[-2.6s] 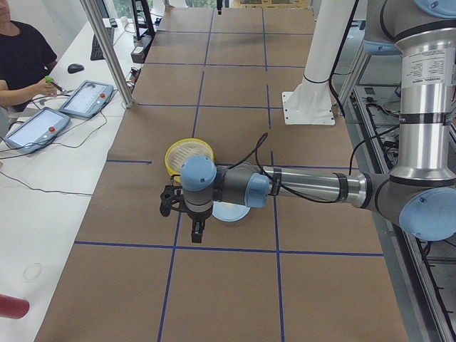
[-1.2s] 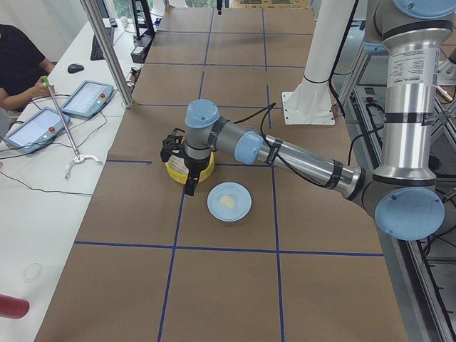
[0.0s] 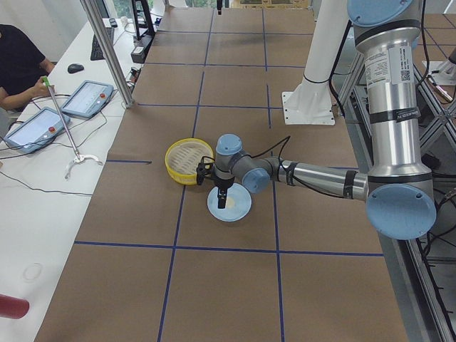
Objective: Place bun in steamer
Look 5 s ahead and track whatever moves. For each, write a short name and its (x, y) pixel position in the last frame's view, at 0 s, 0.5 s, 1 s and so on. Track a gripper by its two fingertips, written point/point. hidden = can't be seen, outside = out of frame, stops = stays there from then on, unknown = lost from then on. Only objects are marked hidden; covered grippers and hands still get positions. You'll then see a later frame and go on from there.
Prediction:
small white bun: (227, 202) (227, 202) (227, 202) (228, 201) (230, 201) (221, 189) (207, 169) (193, 149) (188, 142) (189, 145) (191, 150)
black robot gripper: (222, 208)/(224, 202) (222, 210)/(225, 203) (223, 211)/(225, 204) (224, 210)/(227, 203) (226, 207)/(228, 201) (218, 193)/(220, 188) (204, 172)/(205, 167) (190, 151)/(191, 146) (185, 144)/(186, 140) (188, 148)/(188, 144) (190, 153)/(190, 149)

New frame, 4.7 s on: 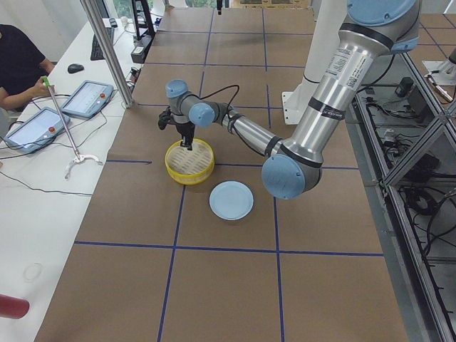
black robot gripper: (189, 150)/(189, 145) (191, 155)/(190, 151) (190, 158)/(190, 152) (189, 159)/(190, 152) (188, 159)/(190, 152) (186, 163)/(188, 155) (178, 172)/(181, 165) (171, 182)/(175, 175) (179, 206)/(182, 199) (189, 234)/(193, 226) (199, 259)/(202, 250)

